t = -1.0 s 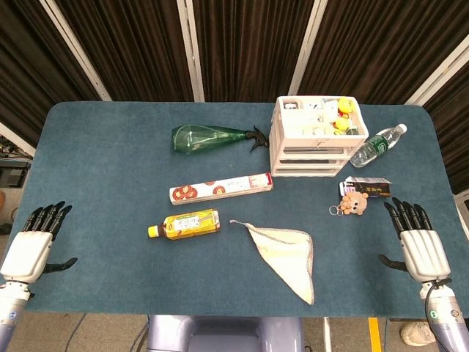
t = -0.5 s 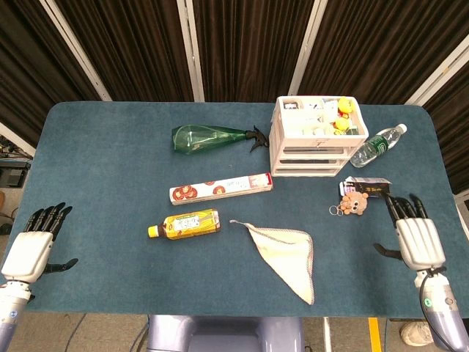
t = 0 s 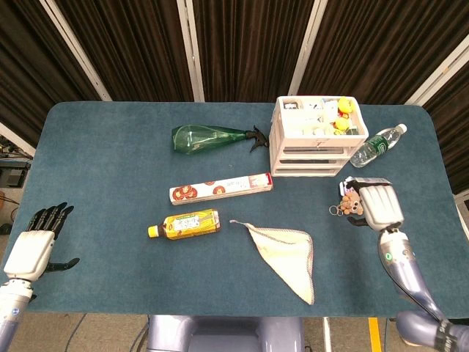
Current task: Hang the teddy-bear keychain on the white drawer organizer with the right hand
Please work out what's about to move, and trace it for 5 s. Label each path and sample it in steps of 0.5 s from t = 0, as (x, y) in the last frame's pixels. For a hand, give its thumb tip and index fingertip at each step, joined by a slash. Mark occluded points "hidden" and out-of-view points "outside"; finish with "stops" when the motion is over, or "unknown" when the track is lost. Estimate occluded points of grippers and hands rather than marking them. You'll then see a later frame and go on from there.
brown teddy-bear keychain: (352, 204) (352, 204) (352, 204) (352, 204) (352, 204) (351, 204) (350, 204) (344, 204) (318, 200) (323, 181) (323, 169)
right hand: (348, 218)/(346, 186) (336, 216)/(337, 195) (332, 215)/(333, 200) (331, 213)/(332, 202) (331, 212)/(333, 204) (330, 212)/(332, 205) (328, 211)/(330, 204) (324, 208)/(325, 201) (321, 197)/(324, 186) (322, 177)/(327, 165) (322, 164)/(328, 151)

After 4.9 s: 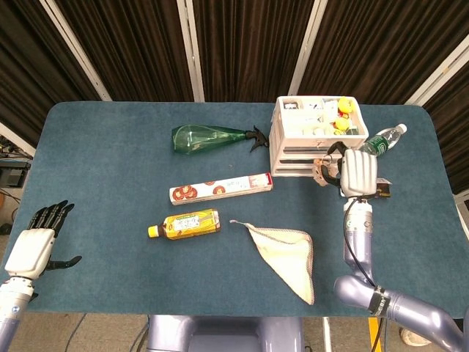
brown teddy-bear keychain: (324, 171) (318, 164) (318, 165) (317, 164) (320, 165) (321, 166) (319, 166) (315, 165) (307, 166) stops
right hand: (322, 166)/(328, 153) (320, 158)/(326, 145) (320, 156)/(326, 144) (319, 155)/(327, 144) (322, 155)/(331, 145) (323, 155)/(332, 145) (318, 156)/(327, 146) (314, 155)/(323, 145) (309, 154)/(318, 147) (306, 164)/(320, 149) (318, 169)/(340, 144)

